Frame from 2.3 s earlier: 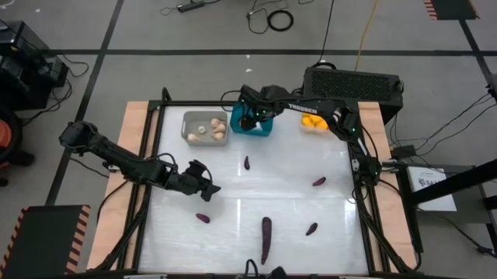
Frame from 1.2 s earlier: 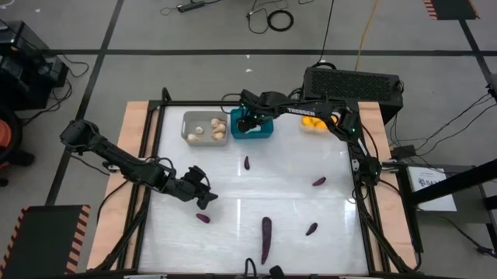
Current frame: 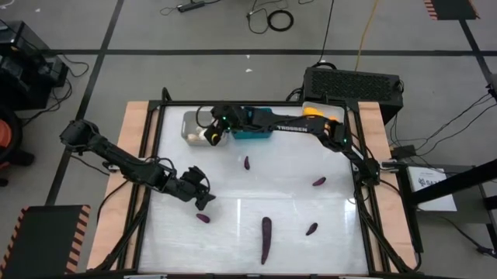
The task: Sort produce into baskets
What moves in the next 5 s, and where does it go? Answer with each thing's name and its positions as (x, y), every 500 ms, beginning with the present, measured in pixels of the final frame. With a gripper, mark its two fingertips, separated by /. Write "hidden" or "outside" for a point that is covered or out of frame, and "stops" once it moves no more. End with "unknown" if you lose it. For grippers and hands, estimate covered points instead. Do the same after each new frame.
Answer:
long purple eggplant: (266, 239) (266, 239) (266, 239) (266, 239) (266, 239) (266, 239) (264, 241) (261, 238) (264, 177) (257, 119) (253, 121)
robot's left gripper: (208, 189)/(215, 198) (213, 183)/(217, 195) (223, 186)/(222, 200) (262, 198)/(257, 213) (275, 225)/(263, 236) (272, 225)/(259, 232) (268, 223)/(254, 229) (259, 221)/(251, 225) (257, 164)/(254, 172) (242, 117)/(243, 125) (238, 116)/(240, 125)
robot's right gripper: (208, 126)/(216, 118) (233, 151)/(241, 141) (265, 190)/(272, 176) (292, 223)/(296, 205) (309, 246)/(309, 226) (306, 243)/(307, 223) (298, 232)/(301, 213) (292, 224)/(297, 205) (288, 215)/(293, 196) stops

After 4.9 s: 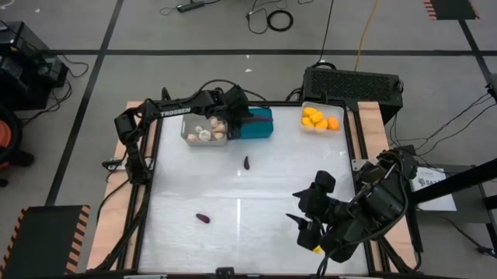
small purple eggplant: (247, 163) (247, 163) hidden hidden hidden hidden hidden hidden (256, 127) (262, 129) (262, 128)
robot's left gripper: (239, 117)/(240, 126) (238, 120)/(240, 130) (244, 151)/(250, 159) (241, 157)/(250, 162) (244, 161)/(252, 167) (244, 162)/(249, 166) (246, 163)/(248, 165) (250, 145)/(250, 146) (243, 121)/(245, 122) (236, 118)/(242, 122) (219, 178)/(219, 185)

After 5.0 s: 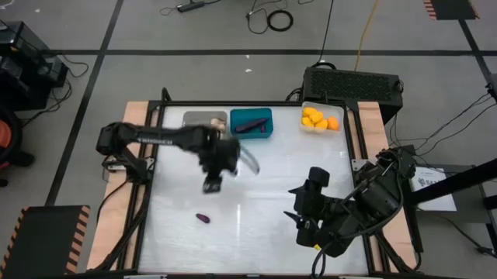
small purple eggplant: (203, 218) hidden hidden hidden hidden hidden hidden hidden (253, 129) stops
robot's left gripper: (219, 178)/(219, 185) (201, 216)/(198, 224) (203, 215)/(200, 222) (206, 212)/(202, 224) (209, 214)/(204, 226) (208, 213)/(206, 218) (232, 170)/(232, 175) (250, 125)/(252, 128) (248, 118)/(253, 122) (240, 113)/(245, 118) (233, 132)/(238, 140)
robot's right gripper: (285, 210)/(289, 191) (285, 207)/(288, 188) (282, 200)/(285, 181) (279, 197)/(282, 179) (279, 197)/(283, 179) (279, 197)/(283, 179) (279, 196)/(284, 178) (278, 197)/(287, 182) (281, 193)/(289, 179) (308, 174)/(319, 168) (313, 180)/(326, 179)

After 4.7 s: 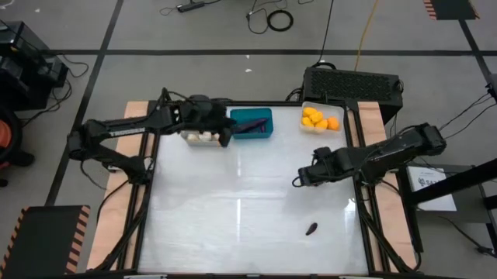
robot's left gripper: (237, 122)/(241, 128) (233, 140)/(237, 147) (229, 155)/(234, 162) (230, 162)/(233, 170) (231, 168)/(235, 176) (231, 176)/(234, 185) (230, 179)/(232, 189) (234, 173)/(237, 183) (238, 169)/(240, 179) (239, 174)/(240, 185) (239, 175)/(240, 186)
robot's right gripper: (311, 176)/(324, 173) (316, 178)/(328, 178) (316, 180)/(327, 181) (307, 178)/(309, 178) (276, 134)/(278, 135) (256, 115)/(258, 115) (255, 116)/(263, 114) (266, 153)/(277, 149) (284, 201)/(297, 197) (304, 229)/(318, 230) (303, 228)/(316, 229)

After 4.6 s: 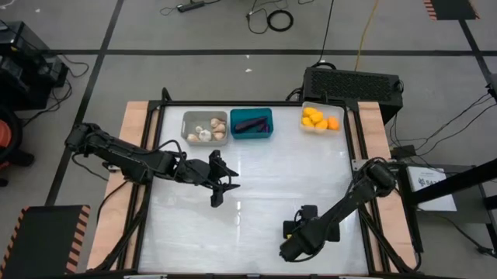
robot's left gripper: (239, 175)/(240, 185) (239, 176)/(240, 186) (238, 175)/(240, 185) (238, 176)/(240, 185) (231, 180)/(234, 189) (234, 175)/(236, 185) (220, 144)/(222, 155) (192, 133)/(195, 143) (188, 142)/(189, 151) (196, 152)/(196, 159) (198, 154)/(199, 161)
robot's right gripper: (305, 228)/(319, 229) (303, 228)/(316, 229) (303, 215)/(303, 215) (274, 145)/(275, 144) (259, 121)/(262, 119) (256, 124)/(261, 122) (254, 138)/(258, 134) (268, 152)/(271, 144) (285, 152)/(285, 146) (302, 153)/(301, 148) (300, 158)/(300, 153)

